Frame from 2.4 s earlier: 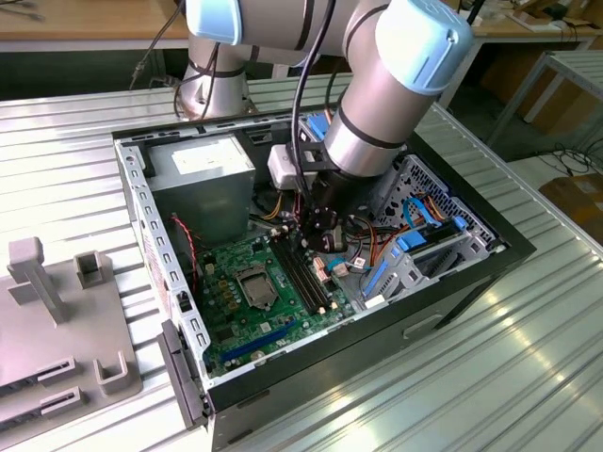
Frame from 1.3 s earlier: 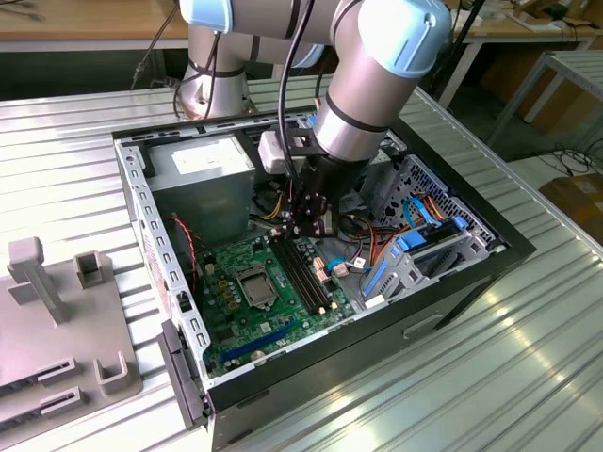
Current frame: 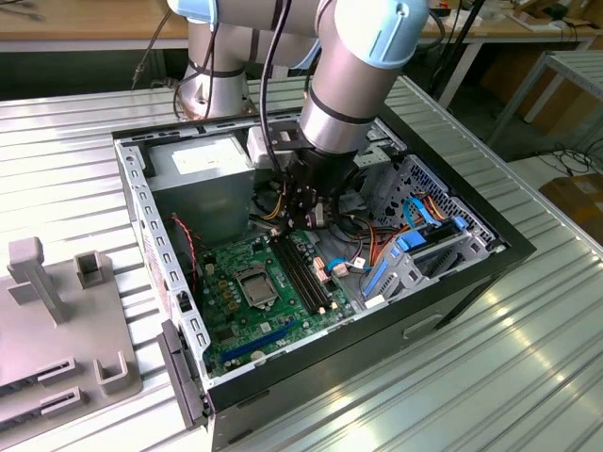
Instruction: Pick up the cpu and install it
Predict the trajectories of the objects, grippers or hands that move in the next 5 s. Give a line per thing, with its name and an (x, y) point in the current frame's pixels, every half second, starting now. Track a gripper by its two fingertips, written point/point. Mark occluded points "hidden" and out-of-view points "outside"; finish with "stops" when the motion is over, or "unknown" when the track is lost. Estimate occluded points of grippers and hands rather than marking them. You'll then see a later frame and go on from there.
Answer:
gripper: (286, 230)/(287, 230) (285, 232)/(285, 232) (284, 232)/(284, 232) (283, 232)/(284, 233) (280, 233)/(280, 233) (275, 230)/(276, 231) (270, 231)/(270, 232) stops

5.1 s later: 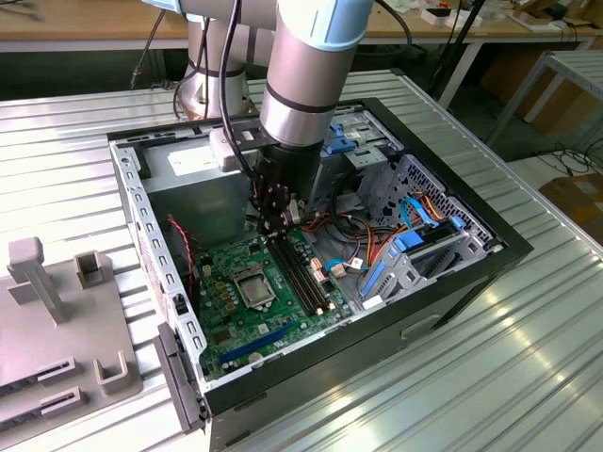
gripper: (265, 232)/(265, 232) (264, 232)/(264, 233) (264, 232)/(264, 233) (265, 233)/(265, 233) (268, 237)/(268, 238) (272, 244)/(272, 245) (276, 250)/(276, 251) (276, 250)/(276, 251) (278, 256)/(279, 256) (282, 263)/(282, 264) (284, 271)/(284, 271)

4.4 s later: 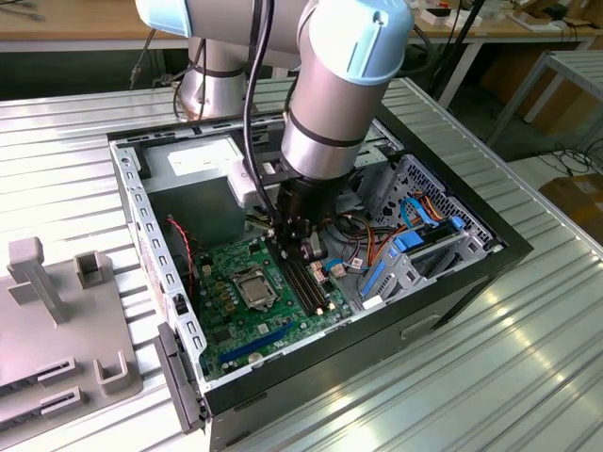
gripper: (281, 262)/(282, 262) (284, 269)/(284, 269) (287, 280)/(288, 280) (287, 286)/(287, 287) (290, 291)/(290, 291) stops

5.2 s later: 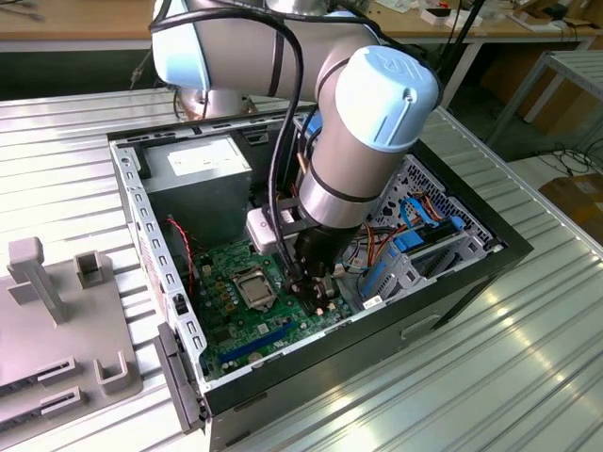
gripper: (290, 290)/(290, 290) (290, 287)/(291, 287) (290, 284)/(290, 285) (289, 281)/(290, 282) (289, 278)/(289, 278) (288, 274)/(289, 275) (288, 270)/(288, 270) (289, 274)/(289, 274) (294, 284)/(294, 284) (295, 288)/(295, 288) (293, 293)/(293, 293)

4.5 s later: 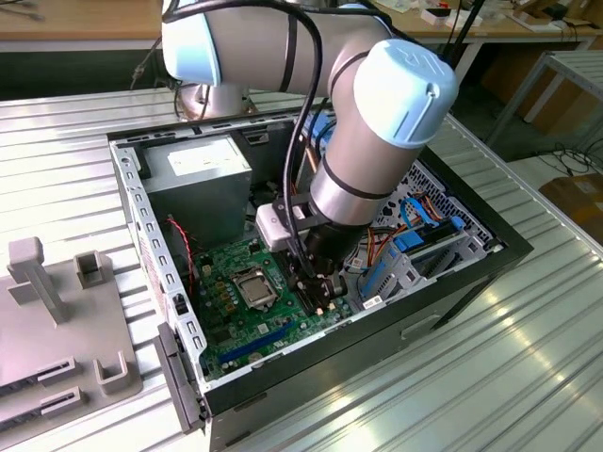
gripper: (295, 288)/(295, 288) (293, 293)/(293, 293) (291, 296)/(292, 296) (290, 295)/(290, 295) (290, 291)/(290, 291) (289, 285)/(289, 286) (288, 283)/(288, 283) (286, 284)/(286, 284) (285, 283)/(285, 284) (285, 280)/(285, 281) (284, 277)/(285, 277)

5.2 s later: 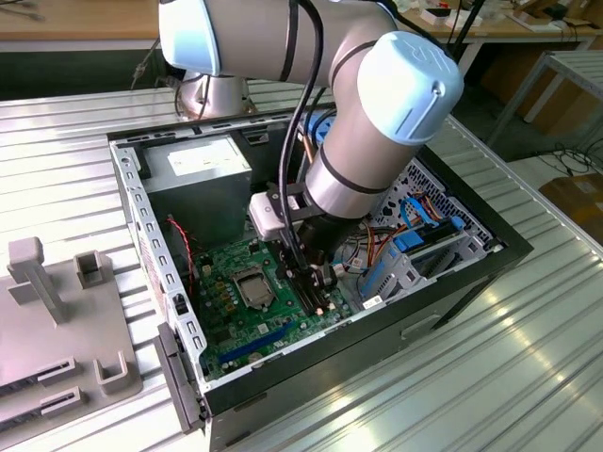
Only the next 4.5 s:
gripper: (283, 275)/(283, 275) (282, 272)/(283, 272) (280, 266)/(280, 266) (278, 260)/(278, 261) (278, 261)/(278, 262) (275, 268)/(276, 268) (273, 274)/(273, 274) (271, 280)/(271, 281) (267, 285)/(267, 285) (260, 288)/(260, 288)

